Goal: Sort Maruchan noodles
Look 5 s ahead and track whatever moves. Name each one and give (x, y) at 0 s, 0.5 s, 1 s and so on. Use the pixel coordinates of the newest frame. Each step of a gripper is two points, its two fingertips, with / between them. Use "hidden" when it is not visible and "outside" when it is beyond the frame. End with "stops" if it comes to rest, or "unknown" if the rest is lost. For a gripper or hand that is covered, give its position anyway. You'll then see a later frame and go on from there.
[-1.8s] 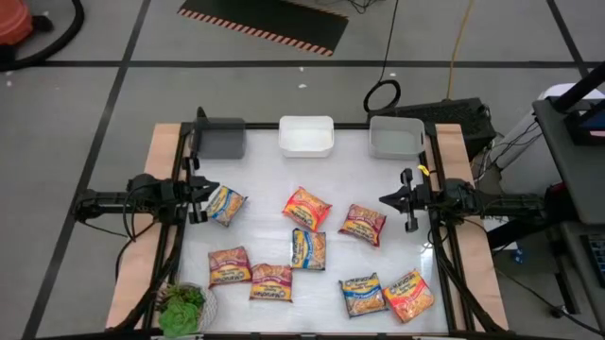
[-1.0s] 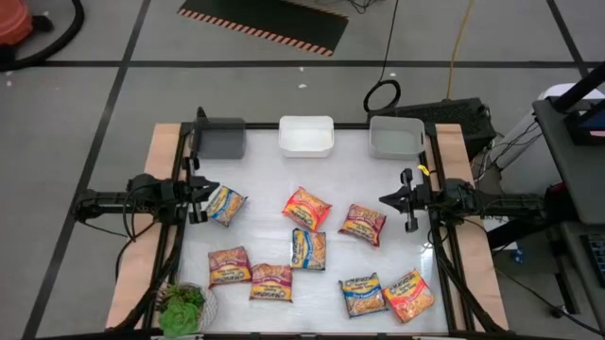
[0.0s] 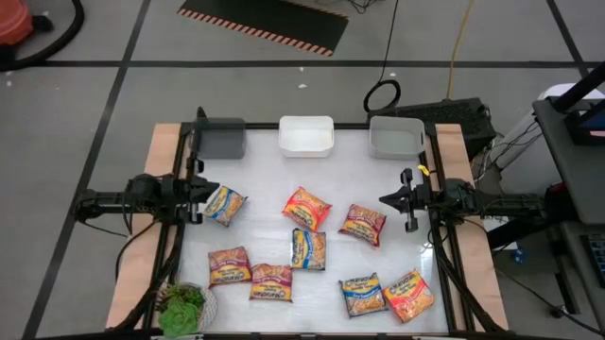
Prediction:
robot's left gripper: (220, 185)/(220, 186) (236, 196)/(236, 196) (237, 189)/(237, 189) (237, 176)/(237, 176) (259, 171)/(259, 172) (274, 186)/(275, 199) (280, 197)/(281, 211) (285, 201)/(287, 223) (286, 202)/(289, 221) (290, 207)/(290, 210) (292, 189)/(292, 189)
robot's right gripper: (379, 201)/(379, 201) (379, 201)/(379, 201) (379, 195)/(379, 195) (375, 195)/(375, 195) (370, 186)/(370, 186) (364, 185)/(364, 185) (363, 183)/(363, 183) (362, 180)/(362, 180) (362, 180)/(362, 180) (362, 180)/(362, 180) (354, 186)/(354, 186)

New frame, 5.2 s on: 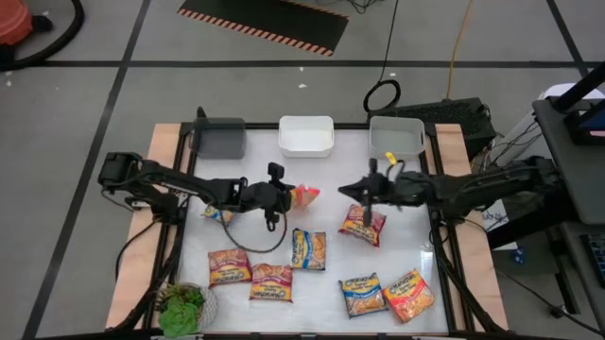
orange noodle packet: (301, 197) (300, 205) (300, 206) (300, 203) (300, 202) (300, 201) (300, 200) (314, 175) (346, 147) (372, 126) (395, 116)
robot's left gripper: (294, 187)/(294, 187) (297, 195)/(297, 195) (297, 195)/(297, 195) (296, 191)/(296, 191) (297, 191)/(297, 191) (297, 191)/(297, 191) (297, 184)/(297, 194) (281, 163)/(289, 180) (265, 167)/(275, 185) (263, 175)/(273, 193) (264, 177)/(273, 195)
robot's right gripper: (337, 190)/(337, 190) (315, 208)/(318, 199) (307, 214)/(313, 194) (302, 209)/(309, 190) (297, 209)/(302, 194) (300, 203)/(301, 197) (300, 202)/(301, 198) (320, 180)/(322, 175) (352, 153)/(356, 149) (378, 132)/(383, 129) (395, 125)/(400, 124)

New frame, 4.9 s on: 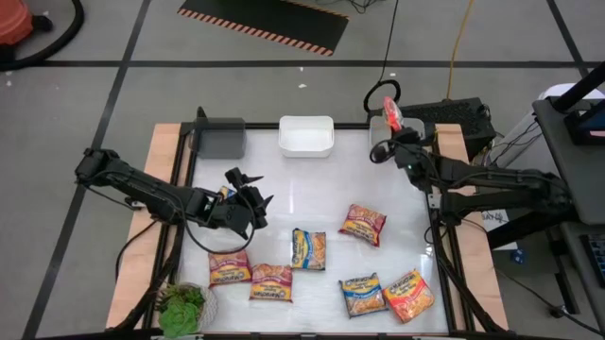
orange noodle packet: (393, 116) (404, 117) (413, 124) (414, 127) (412, 128) (411, 130) (409, 131) (406, 122) (411, 116) (417, 119) (420, 123)
robot's right gripper: (393, 126)/(398, 124) (401, 126)/(407, 125) (409, 129)/(416, 129) (410, 131)/(417, 131) (407, 133)/(421, 132) (409, 133)/(424, 132) (409, 133)/(416, 132) (409, 124)/(410, 124) (417, 119)/(417, 119) (422, 127)/(422, 127) (422, 128)/(422, 128)

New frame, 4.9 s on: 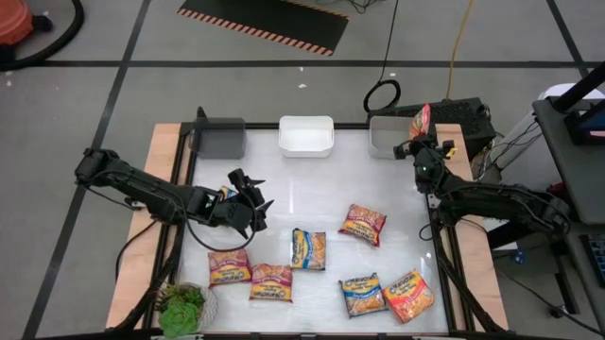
orange noodle packet: (421, 123) (419, 125) (416, 128) (412, 133) (408, 139) (406, 142) (406, 141) (404, 140) stops
robot's right gripper: (422, 128)/(422, 128) (421, 129)/(422, 129) (419, 131)/(422, 130) (412, 131)/(423, 129) (402, 124)/(409, 123) (400, 121)/(412, 119) (399, 139)/(410, 136) (398, 149)/(408, 145) (400, 149)/(406, 147) (396, 149)/(400, 147) (396, 143)/(401, 142)

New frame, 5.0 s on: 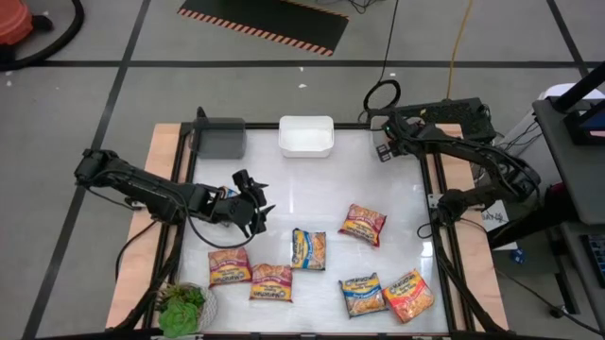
robot's left gripper: (268, 186)/(275, 205) (268, 186)/(275, 205) (268, 187)/(275, 206) (268, 187)/(275, 206) (268, 194)/(274, 213) (265, 211)/(271, 230) (263, 232)/(265, 253) (262, 242)/(264, 264) (262, 252)/(265, 272) (269, 255)/(272, 275) (272, 257)/(273, 278)
robot's right gripper: (396, 143)/(401, 142) (397, 139)/(401, 137) (398, 143)/(403, 142) (401, 150)/(408, 148) (392, 182)/(398, 180) (376, 231)/(381, 226) (364, 268)/(369, 262) (361, 261)/(366, 256) (365, 277)/(370, 272) (383, 298)/(384, 290) (383, 297)/(381, 288)

